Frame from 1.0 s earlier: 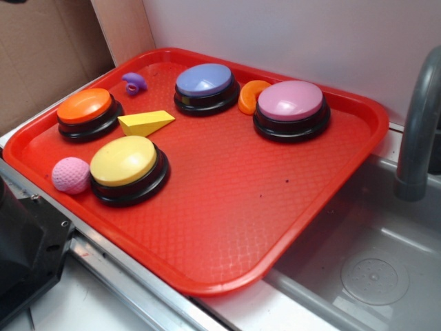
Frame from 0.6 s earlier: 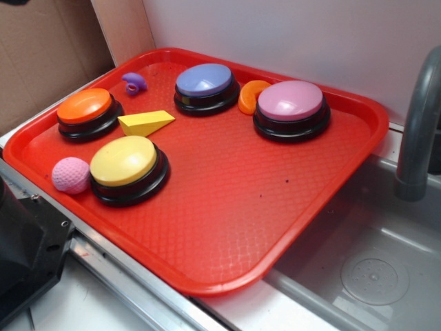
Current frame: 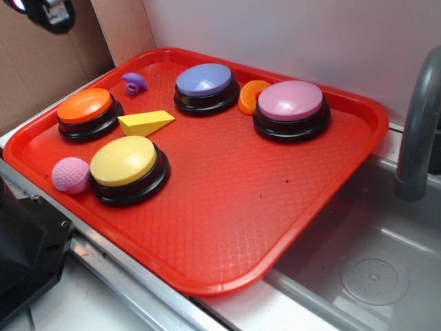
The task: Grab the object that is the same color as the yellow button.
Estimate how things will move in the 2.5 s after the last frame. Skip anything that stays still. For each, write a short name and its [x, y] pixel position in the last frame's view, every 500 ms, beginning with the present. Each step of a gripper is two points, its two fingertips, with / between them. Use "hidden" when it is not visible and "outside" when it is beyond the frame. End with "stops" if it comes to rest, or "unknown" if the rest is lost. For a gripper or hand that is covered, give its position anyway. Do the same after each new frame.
robot's right gripper: [32, 14]/[62, 29] [73, 45]/[100, 63] [106, 78]/[130, 97] [132, 100]/[151, 120] [143, 112]/[160, 133] [145, 120]/[158, 135]

